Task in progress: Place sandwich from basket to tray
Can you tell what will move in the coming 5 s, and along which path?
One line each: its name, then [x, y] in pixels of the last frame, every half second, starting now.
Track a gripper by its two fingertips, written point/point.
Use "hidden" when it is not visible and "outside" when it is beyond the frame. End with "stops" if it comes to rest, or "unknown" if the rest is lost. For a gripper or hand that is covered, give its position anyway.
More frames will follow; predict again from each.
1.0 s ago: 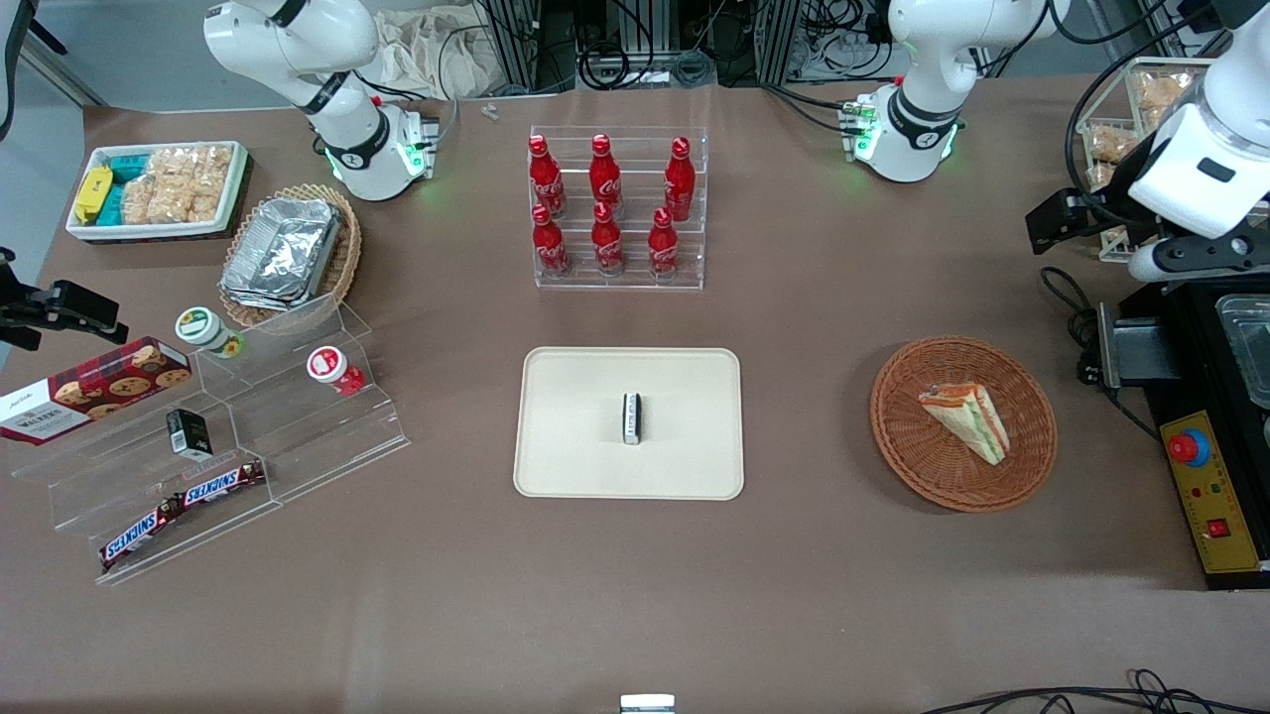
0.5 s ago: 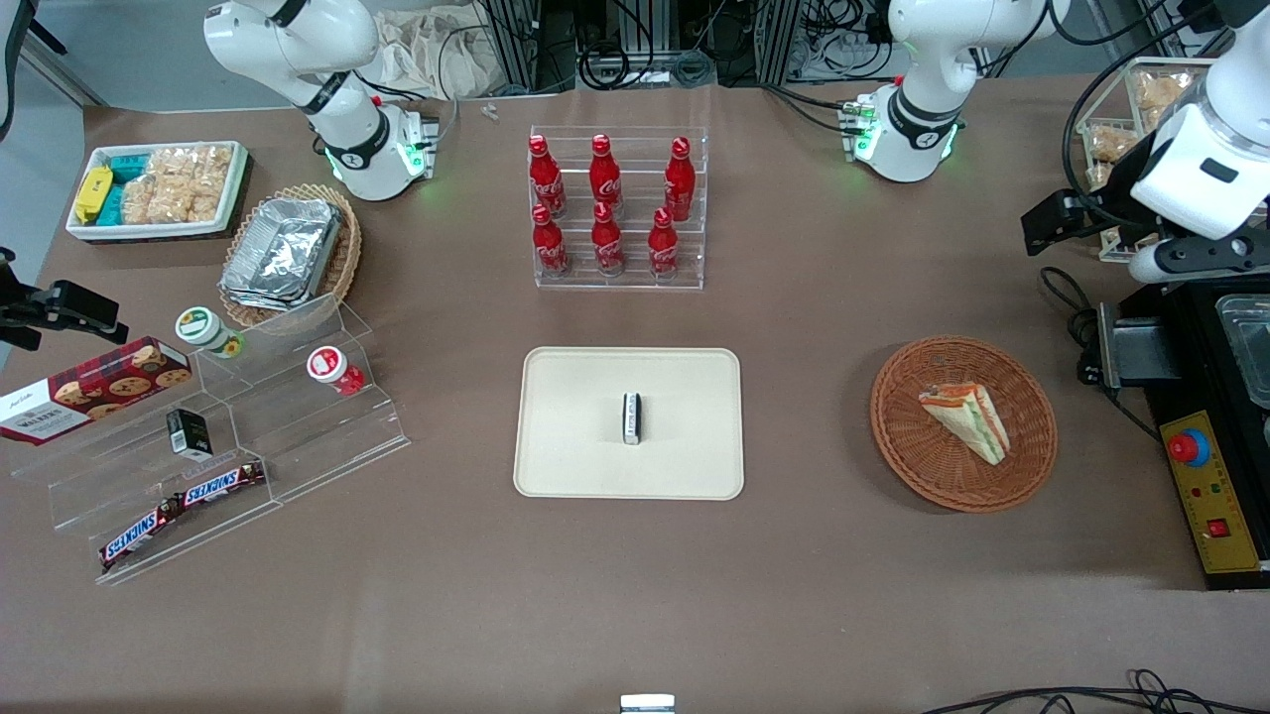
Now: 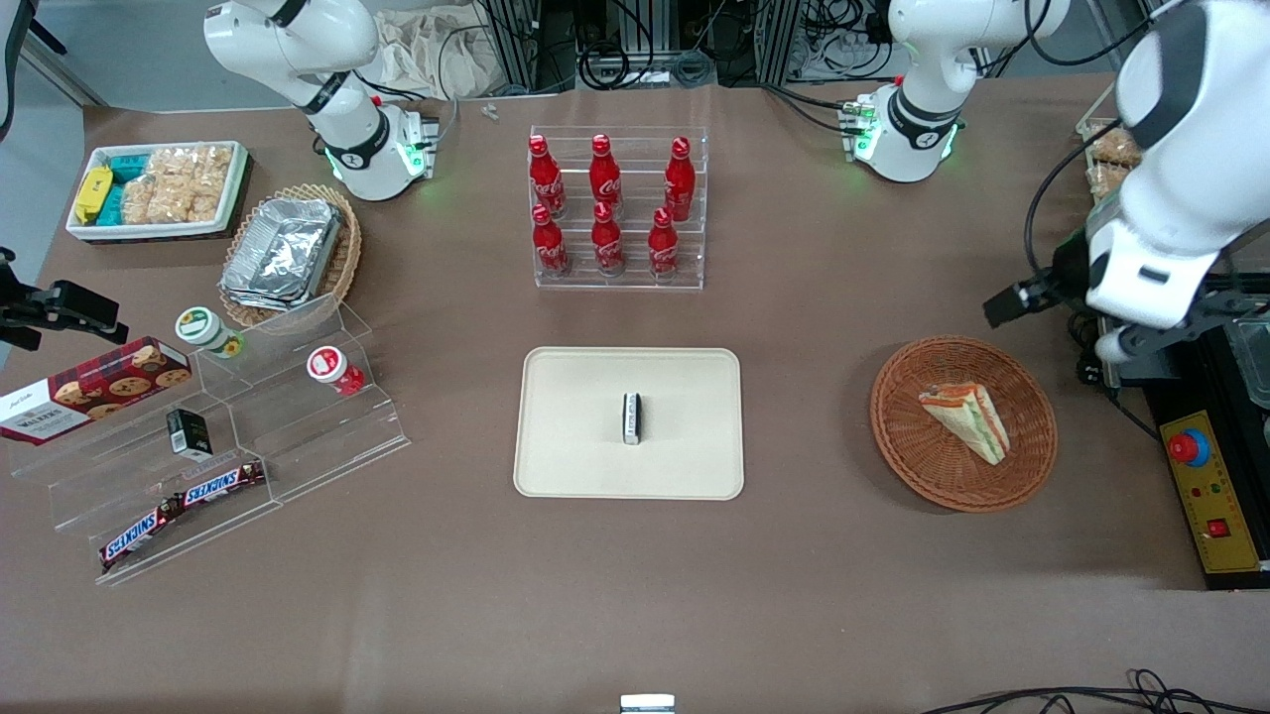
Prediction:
triangular wrapped sandwich: [968, 420] [968, 420] [968, 420] [968, 420] [968, 420] [935, 396] [899, 370] [828, 372] [759, 404] [734, 415] [727, 415]
gripper: [999, 333]/[1063, 306] [988, 380]/[1031, 347] [960, 409]/[997, 376] [956, 416]/[992, 384] [957, 421]/[977, 404] [988, 401]/[1005, 390] [916, 340]/[930, 339] [819, 338]/[832, 339] [746, 381]/[758, 382] [718, 399]/[730, 400] [712, 404]/[727, 405]

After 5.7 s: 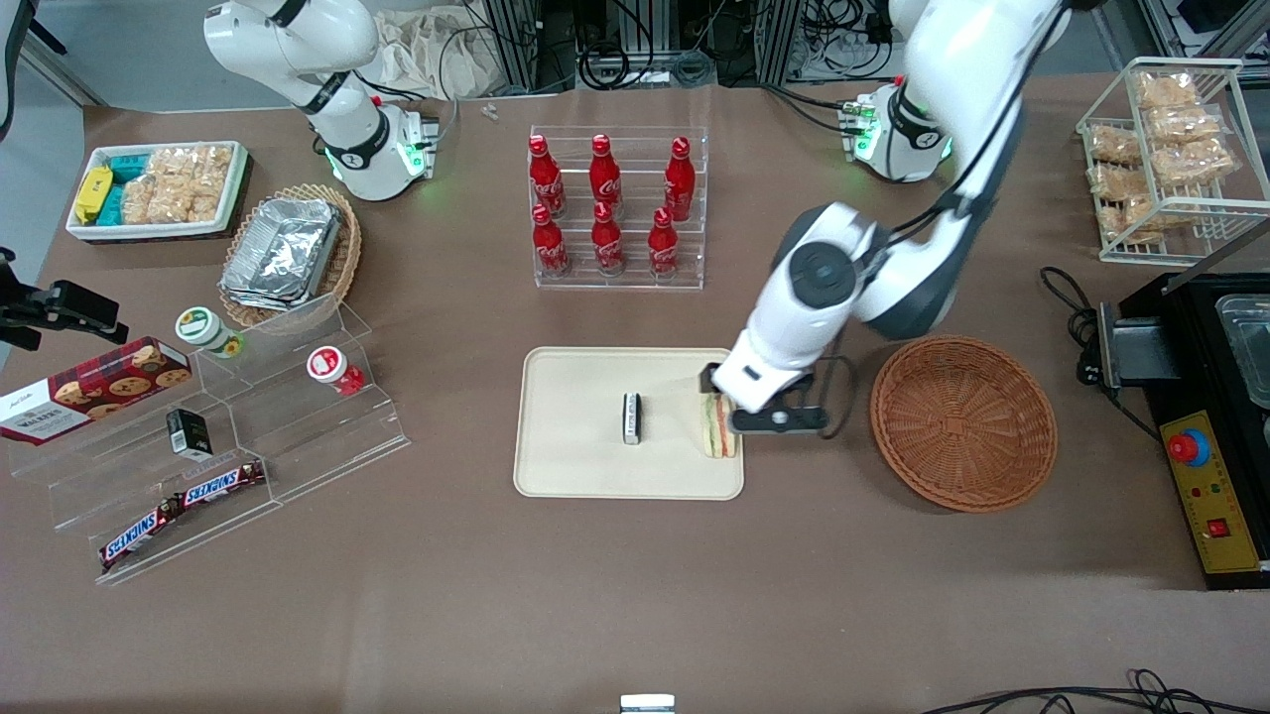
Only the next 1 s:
gripper: [716, 402]/[774, 401] [850, 379]/[917, 367] [988, 271]/[1063, 263]

